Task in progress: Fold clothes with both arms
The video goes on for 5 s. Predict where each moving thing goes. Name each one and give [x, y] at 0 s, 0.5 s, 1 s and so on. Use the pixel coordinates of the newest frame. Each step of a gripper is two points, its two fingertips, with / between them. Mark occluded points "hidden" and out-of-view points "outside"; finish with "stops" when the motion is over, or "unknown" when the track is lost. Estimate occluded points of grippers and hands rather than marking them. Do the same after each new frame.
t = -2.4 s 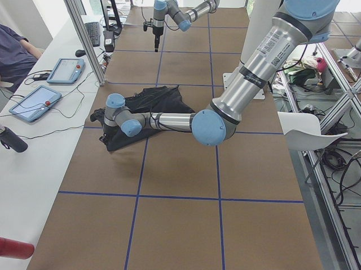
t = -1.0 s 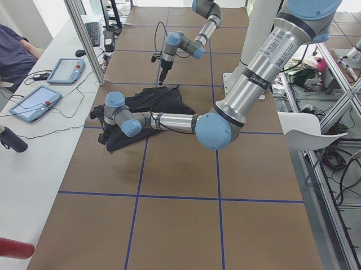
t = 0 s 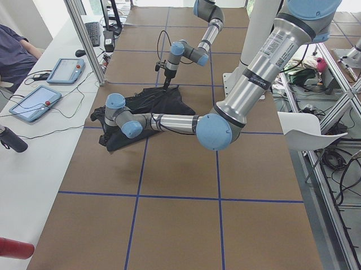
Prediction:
black shirt: [147, 114] [147, 114] [150, 112] [160, 107] [170, 102] [174, 100] stops
robot's right gripper: [164, 93]/[166, 87] [164, 92]/[165, 89] [166, 90]/[166, 89] [183, 84]/[183, 84] [198, 82]/[198, 82] [200, 82]/[200, 82] [195, 79]/[195, 74] [185, 86]/[183, 77] [175, 95]/[174, 85] [172, 96]/[171, 89] [172, 95]/[171, 91]

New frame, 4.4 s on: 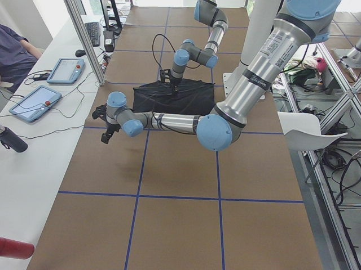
robot's right gripper: [173, 96]/[171, 88] [172, 96]/[171, 90] [171, 93]/[171, 92] [167, 89]/[167, 89] [170, 82]/[170, 82] [173, 80]/[172, 77] [173, 80]/[171, 71] [189, 85]/[187, 75] [195, 89]/[192, 79] [195, 89]/[191, 79] [195, 85]/[190, 74]

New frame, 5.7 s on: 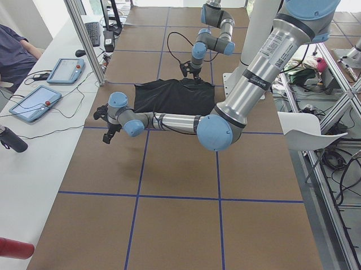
robot's right gripper: [196, 84]/[191, 74] [193, 91]/[190, 81] [192, 89]/[191, 83] [192, 87]/[191, 82] [192, 84]/[191, 81] [192, 82]/[192, 82] [193, 77]/[193, 77] [195, 76]/[194, 73] [199, 79]/[196, 70] [203, 84]/[200, 73] [200, 86]/[198, 75]

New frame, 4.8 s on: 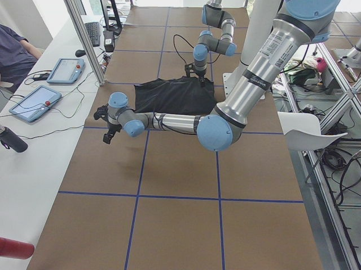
robot's left gripper: [108, 143]/[118, 132] [108, 142]/[118, 132] [108, 142]/[118, 131] [110, 137]/[119, 125] [125, 125]/[130, 112] [154, 114]/[155, 100] [182, 106]/[181, 92] [205, 107]/[201, 94] [216, 112]/[212, 100] [219, 113]/[216, 105] [218, 110]/[217, 109]
robot's right gripper: [202, 86]/[200, 76] [198, 84]/[195, 74] [199, 78]/[195, 68] [196, 71]/[192, 61] [184, 69]/[182, 60] [185, 63]/[185, 57] [186, 61]/[189, 57] [188, 61]/[191, 57] stops

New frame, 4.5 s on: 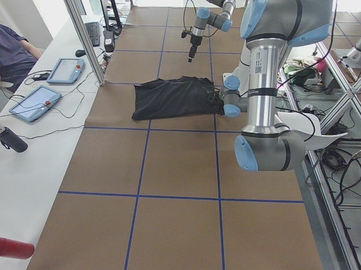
black shirt: [176, 98] [176, 98] [176, 98] [176, 98] [176, 98] [176, 98] [176, 97] [178, 96] [190, 89] [193, 87] [187, 89]
robot's left gripper: [219, 114]/[216, 105] [218, 110]/[217, 108] [218, 108]/[218, 108] [218, 107]/[218, 107] [218, 107]/[218, 106] [218, 107]/[218, 106] [218, 107]/[218, 106] [219, 102]/[219, 102] [228, 87]/[228, 86] [227, 82]/[227, 81] [206, 81]/[206, 80]
robot's right gripper: [189, 62]/[192, 58] [190, 62]/[193, 58] [195, 67]/[197, 63] [195, 77]/[198, 72] [196, 81]/[200, 76] [199, 82]/[201, 77] [200, 80]/[200, 80] [198, 74]/[198, 74] [210, 63]/[210, 62] [212, 57]/[212, 57] [195, 61]/[195, 61]

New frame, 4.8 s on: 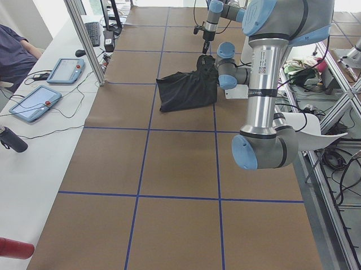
black shirt: [191, 88] [183, 90] [176, 92] [172, 94] stops
robot's left gripper: [217, 82]/[217, 81] [195, 81]/[195, 80] [175, 88]/[175, 88] [164, 100]/[164, 99] [158, 106]/[158, 103] [151, 106]/[154, 96] stops
robot's right gripper: [204, 58]/[204, 58] [185, 62]/[185, 62] [170, 66]/[170, 65] [161, 71]/[161, 70] [154, 72]/[155, 71] [149, 67]/[153, 62] [162, 78]/[165, 71] [168, 79]/[168, 78] [163, 75]/[163, 75] [153, 70]/[153, 70] [156, 75]/[156, 73]

